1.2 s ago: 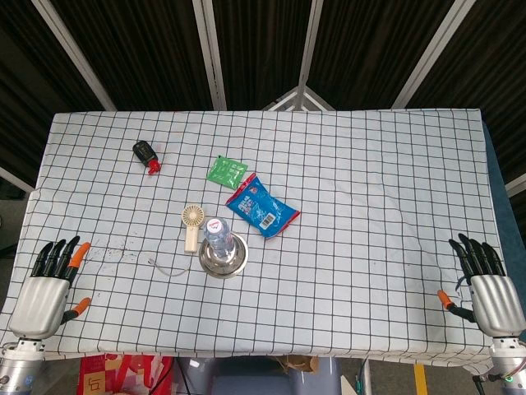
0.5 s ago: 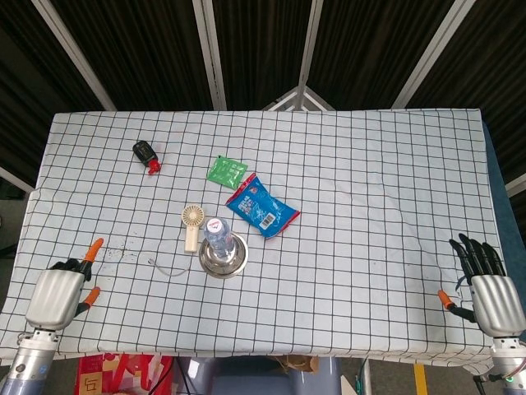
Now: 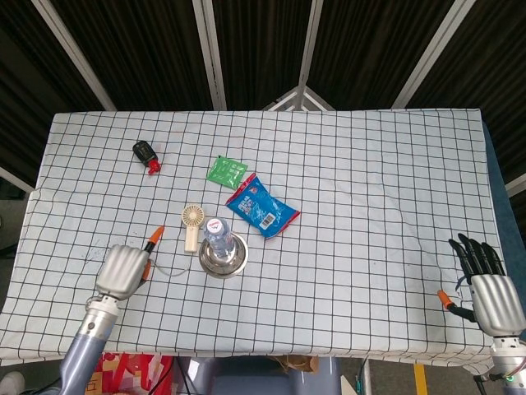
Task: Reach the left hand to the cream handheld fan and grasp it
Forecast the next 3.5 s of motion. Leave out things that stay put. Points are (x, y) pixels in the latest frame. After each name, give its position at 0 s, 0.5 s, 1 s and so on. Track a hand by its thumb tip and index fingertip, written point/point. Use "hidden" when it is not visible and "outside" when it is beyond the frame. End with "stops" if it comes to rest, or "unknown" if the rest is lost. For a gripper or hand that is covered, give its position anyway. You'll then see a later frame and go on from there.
left robot hand: (150, 263)/(163, 226) (176, 261)/(189, 230) (179, 260)/(191, 228) (180, 259)/(192, 227) (180, 258)/(192, 226) (180, 258)/(192, 226) (178, 255)/(188, 219) (173, 247)/(180, 200)

